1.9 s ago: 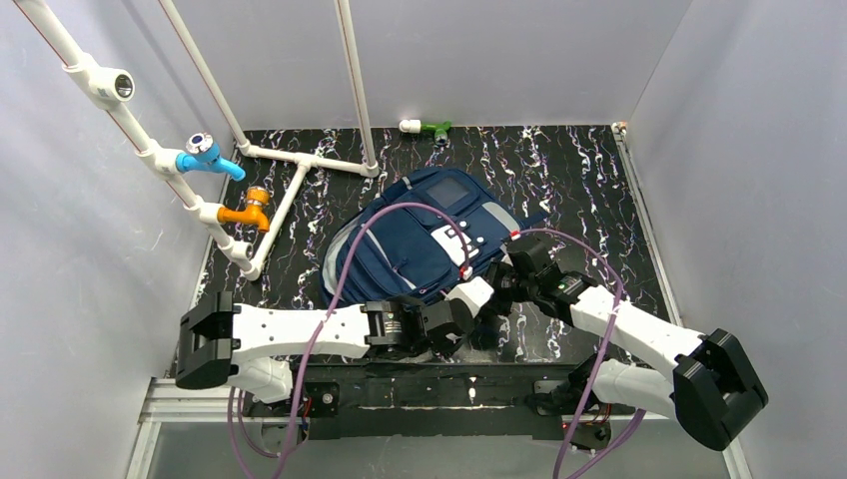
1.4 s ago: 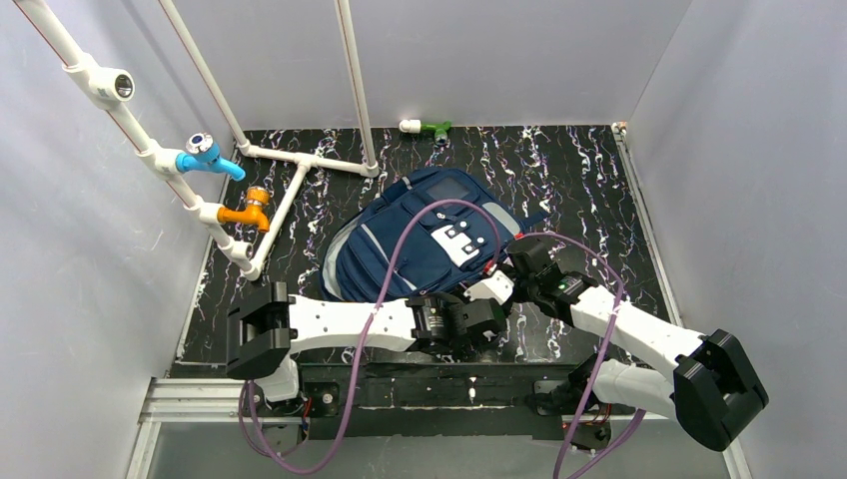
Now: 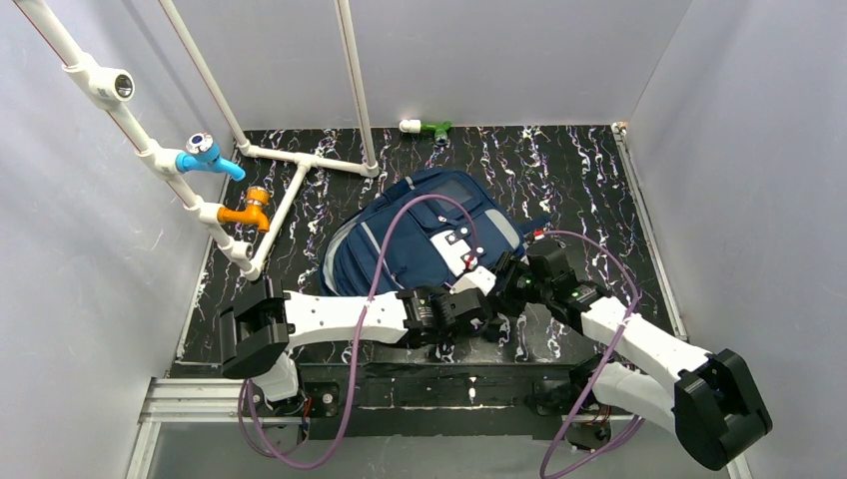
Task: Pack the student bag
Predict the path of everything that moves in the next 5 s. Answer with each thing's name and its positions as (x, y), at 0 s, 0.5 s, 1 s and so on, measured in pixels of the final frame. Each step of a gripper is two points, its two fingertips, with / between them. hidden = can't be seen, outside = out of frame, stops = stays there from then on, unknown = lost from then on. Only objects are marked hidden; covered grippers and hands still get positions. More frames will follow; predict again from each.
navy blue backpack: (423, 242) (430, 241) (448, 237) (454, 245) (471, 243) (490, 241) (493, 244) (495, 246) (502, 246) stops
robot's left gripper: (450, 320)/(450, 320) (432, 321)/(433, 321) (426, 320)/(426, 320) (460, 320)/(460, 320) (457, 319)/(457, 319) (435, 306)/(435, 306) (466, 306)/(466, 306) (494, 315)/(494, 315) (500, 322)/(500, 322) (450, 279)/(450, 279) (440, 291)/(445, 293)
robot's right gripper: (469, 290)/(484, 303) (501, 288)/(501, 288) (527, 257)/(541, 268) (480, 296)/(498, 309) (488, 300)/(489, 300) (536, 281)/(536, 282) (522, 279)/(544, 287) (508, 297)/(526, 311) (529, 307)/(530, 308) (566, 291)/(566, 291) (574, 295)/(574, 295)

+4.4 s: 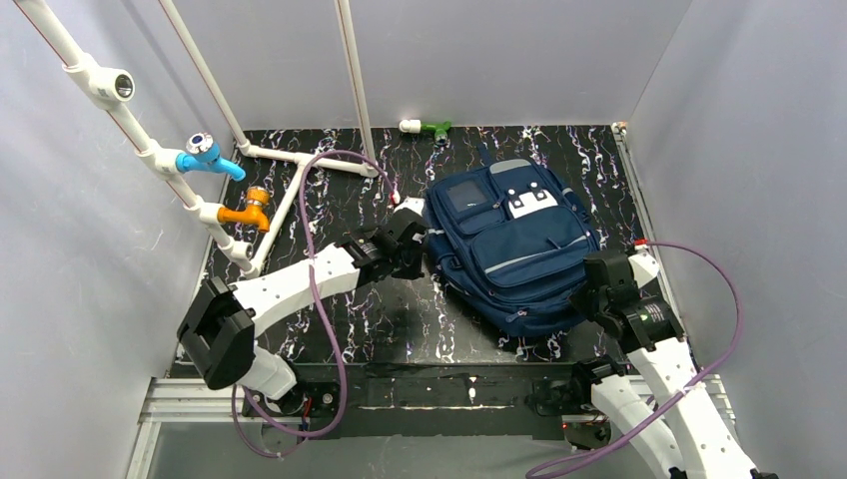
navy blue backpack: (512, 246) (508, 246) (508, 246) (508, 246) (510, 244) (511, 241) (509, 244) (511, 247) (512, 247) (512, 247) (518, 228)
robot's left gripper: (417, 268)/(417, 268) (487, 310)/(504, 322) (497, 318)/(511, 326) (508, 317)/(508, 318) (453, 301)/(454, 302) (425, 267)/(427, 268) (431, 270)/(433, 271) (432, 272)/(434, 273) (433, 273)/(435, 274) (438, 276)/(440, 276) (438, 257)/(460, 267)
robot's right gripper: (577, 296)/(577, 296) (571, 294)/(571, 294) (568, 291)/(568, 291) (567, 291)/(568, 291) (570, 287)/(570, 287) (572, 283)/(572, 283) (535, 280)/(572, 297) (547, 317)/(573, 338) (537, 332)/(553, 351) (554, 308)/(556, 311) (586, 204)/(590, 205)

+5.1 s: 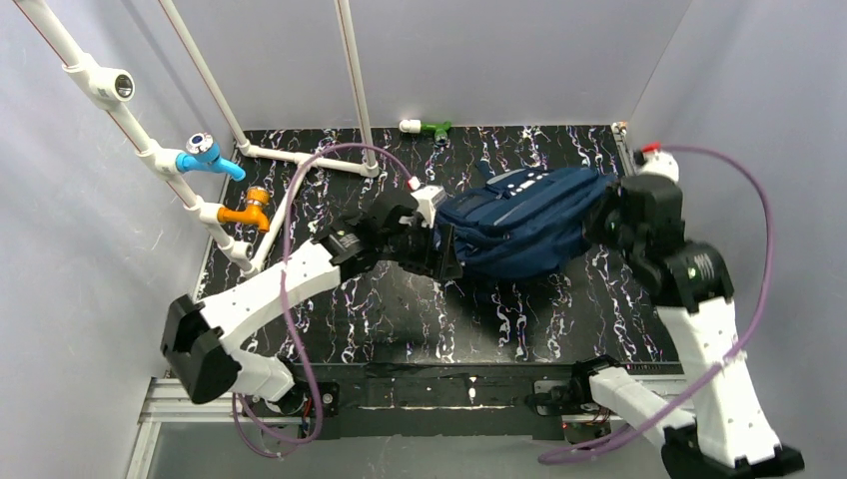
navy blue backpack: (520, 222) (511, 173) (496, 139) (513, 129) (525, 131) (540, 127) (543, 124) (555, 141) (562, 151) (568, 157) (573, 164)
robot's left gripper: (437, 263)/(459, 272) (428, 221)/(451, 237) (421, 209)/(448, 221) (430, 212)/(457, 222) (430, 222)/(457, 234) (431, 224)/(457, 237) (436, 224)/(461, 237) (437, 231)/(461, 243) (441, 232)/(464, 245) (456, 236)/(479, 248) (498, 167)/(528, 189)
robot's right gripper: (587, 215)/(590, 217) (546, 104)/(549, 104) (516, 41)/(519, 42) (560, 33)/(562, 34) (560, 26)/(562, 27) (575, 21)/(576, 23) (577, 1)/(577, 3) (592, 40)/(592, 44) (588, 62)/(609, 81) (599, 112)/(635, 132) (596, 113)/(597, 114)

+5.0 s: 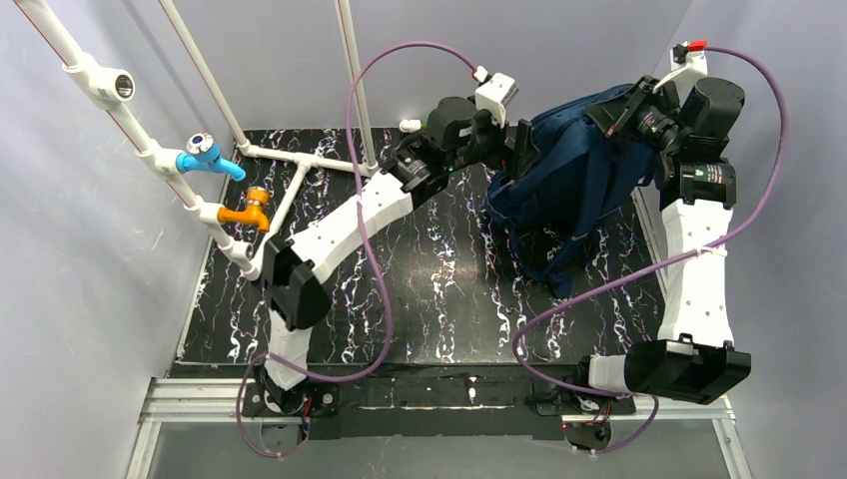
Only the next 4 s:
navy blue backpack: (573, 164) (571, 163) (541, 169) (493, 182) stops
robot's left gripper: (507, 132)/(536, 152) (527, 150)/(528, 151) (504, 173)/(506, 174) (462, 207)/(464, 208) (459, 208)/(461, 209) (443, 205)/(472, 218) (419, 180)/(455, 211) (275, 164)/(314, 235) (222, 170)/(273, 240)
robot's right gripper: (587, 108)/(589, 108) (584, 108)/(585, 108) (539, 56)/(540, 57) (501, 121)/(510, 124) (514, 125)/(543, 130) (527, 105)/(553, 110) (581, 115)/(626, 122) (673, 135)/(731, 153) (690, 132)/(750, 152)

